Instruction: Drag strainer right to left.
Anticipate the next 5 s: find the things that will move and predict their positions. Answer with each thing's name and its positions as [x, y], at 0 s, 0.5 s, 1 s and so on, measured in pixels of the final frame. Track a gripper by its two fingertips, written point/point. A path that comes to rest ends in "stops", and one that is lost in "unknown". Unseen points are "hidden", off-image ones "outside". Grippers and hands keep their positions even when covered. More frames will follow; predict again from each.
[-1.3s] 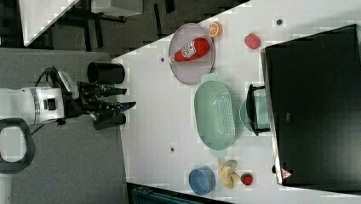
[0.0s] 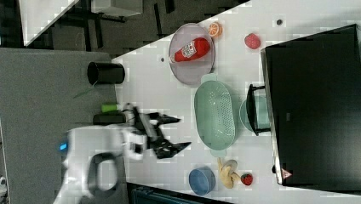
green oval strainer: [214, 116] [214, 116] [213, 116] [209, 118] [204, 119] [194, 121] [185, 122] [176, 122] [168, 122] [161, 122] [156, 123]
black robot gripper: [180, 120]/[191, 143] [201, 113]/[208, 136] [212, 110]/[216, 133] [206, 113]/[210, 135] [200, 115]/[203, 136] [191, 115]/[194, 135] [183, 115]/[186, 135] [176, 116]/[179, 135] [169, 115]/[171, 134] [163, 115]/[164, 133] [159, 117]/[160, 135]

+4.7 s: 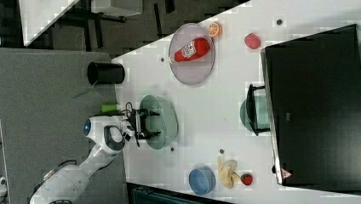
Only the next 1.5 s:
black robot gripper: [160, 114]/[161, 132] [158, 118]/[159, 137] [149, 119]/[150, 138] [121, 110]/[123, 130]

